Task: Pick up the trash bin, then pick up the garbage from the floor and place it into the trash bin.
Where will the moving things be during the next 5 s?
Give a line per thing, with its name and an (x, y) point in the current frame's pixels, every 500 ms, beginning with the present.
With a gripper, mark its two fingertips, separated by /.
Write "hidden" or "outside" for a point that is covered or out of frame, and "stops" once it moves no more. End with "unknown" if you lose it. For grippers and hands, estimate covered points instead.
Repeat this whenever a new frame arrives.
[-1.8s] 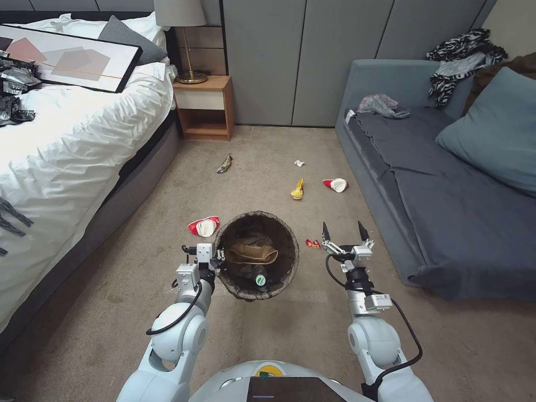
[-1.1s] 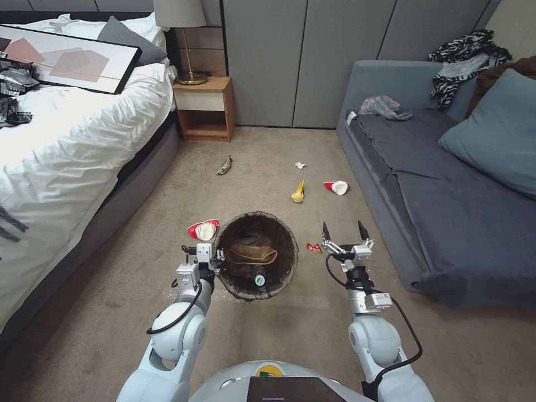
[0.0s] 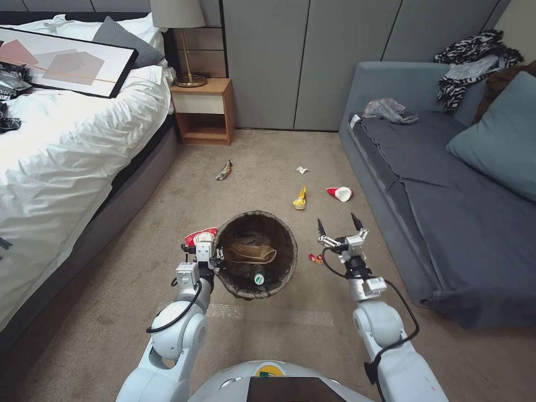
robot's right gripper: (352, 213)/(319, 219) (332, 227)/(308, 229) (325, 239)/(302, 243) (326, 240)/(309, 255) (322, 241)/(308, 258) (321, 247)/(309, 266) (326, 244)/(313, 261) (325, 239)/(312, 257) (323, 241)/(311, 258) (319, 246)/(310, 261) (319, 253)/(314, 260)

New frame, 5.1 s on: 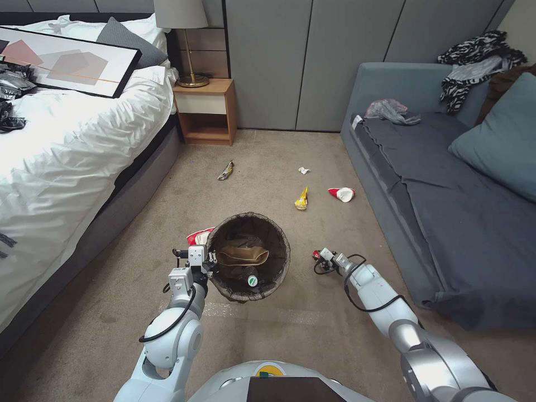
black mesh trash bin: (248, 256) (247, 256) (248, 255) (247, 255) (249, 259) (253, 262) (260, 267) (260, 265) stops
small red candy wrapper: (319, 256) (320, 259) (322, 260) (326, 257) (331, 236) (314, 199) (232, 243) (238, 256) (241, 270) (242, 284) (244, 285)
robot's left gripper: (215, 242)/(216, 241) (214, 242)/(215, 241) (214, 241)/(215, 241) (214, 241)/(215, 241) (214, 241)/(215, 241) (217, 246)/(218, 246) (229, 251)/(230, 251) (228, 248)/(229, 248) stops
robot's right gripper: (320, 254)/(316, 259) (322, 266)/(322, 266) (325, 273)/(325, 273) (326, 274)/(326, 274) (326, 262)/(326, 262) (330, 200)/(330, 200) (237, 229)/(237, 230) (232, 264)/(232, 264) (237, 260)/(237, 261) (245, 249)/(232, 264) (263, 228)/(236, 254)

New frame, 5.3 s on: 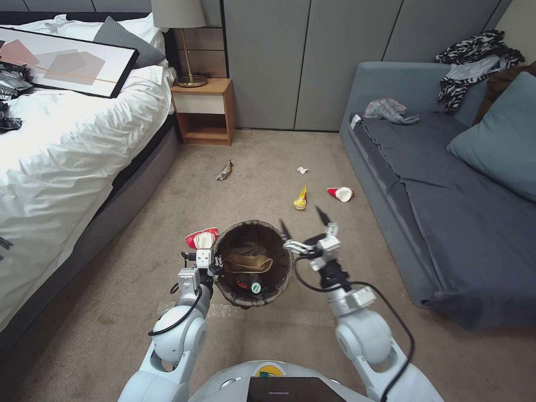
yellow snack wrapper: (301, 199) (301, 199) (301, 206) (302, 212) (306, 233) (311, 258) (316, 283) (317, 288) stops
crushed red paper cup: (341, 194) (341, 194) (343, 200) (345, 206) (352, 225) (362, 247) (371, 269) (373, 274) stops
robot's right gripper: (324, 209)/(290, 220) (368, 237)/(333, 239) (363, 236)/(329, 238) (363, 235)/(329, 237) (362, 234)/(328, 236) (362, 235)/(328, 237) (358, 234)/(324, 238) (347, 255)/(318, 255) (334, 273)/(309, 272) (326, 275)/(303, 274) (325, 277)/(311, 277)

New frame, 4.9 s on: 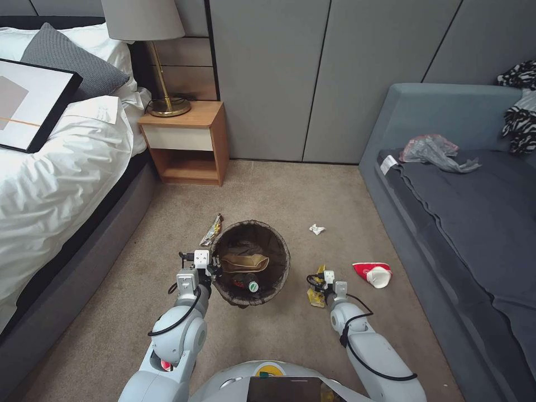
black mesh trash bin: (250, 263) (250, 263) (251, 263) (254, 265) (259, 270) (260, 269) (259, 267) stops
small red candy wrapper: (240, 284) (240, 284) (240, 283) (243, 285) stops
yellow snack wrapper: (317, 288) (319, 287) (320, 286) (316, 230) (270, 232) (259, 247) (258, 258) stops
robot's right gripper: (326, 277)/(309, 276) (322, 276)/(318, 276) (321, 274)/(321, 274) (321, 266)/(321, 266) (316, 202)/(315, 202) (248, 237)/(248, 237) (259, 239)/(249, 247) (267, 233)/(245, 252) (339, 209)/(306, 215) (352, 221)/(318, 225) (372, 240)/(343, 232)

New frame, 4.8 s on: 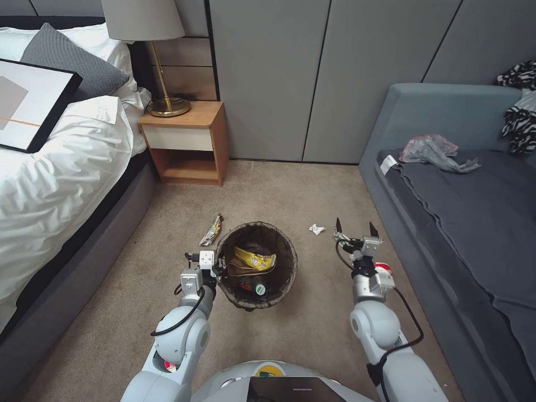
crushed red paper cup: (373, 274) (373, 274) (373, 274) (373, 274) (371, 271) (368, 266) (366, 261) (342, 225) (312, 182) (291, 195) (271, 223)
robot's right gripper: (370, 223)/(339, 218) (369, 262)/(342, 252) (377, 274)/(351, 262) (385, 277)/(359, 266) (376, 277)/(358, 270) (372, 272)/(366, 270) (370, 269)/(367, 268) (372, 250)/(369, 249) (373, 214)/(370, 213) (309, 191)/(305, 193) (267, 233)/(264, 235)

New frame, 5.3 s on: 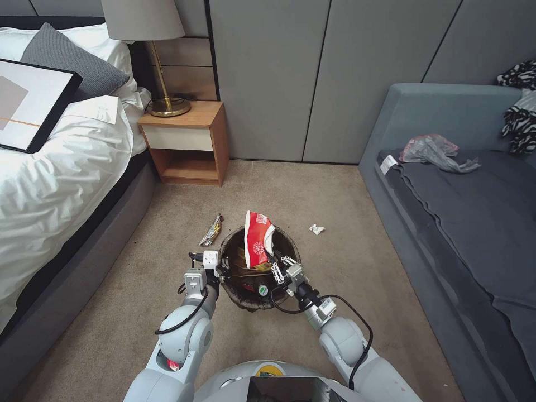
crushed red paper cup: (259, 240) (260, 256) (259, 255) stops
robot's right gripper: (267, 247)/(264, 249) (273, 248)/(261, 257) (281, 244)/(257, 264) (327, 215)/(294, 226) (365, 240)/(330, 242) (362, 238)/(328, 240) (361, 236)/(327, 238) (359, 227)/(325, 231) (339, 236)/(312, 240) (335, 243)/(310, 247) (333, 246)/(310, 249)

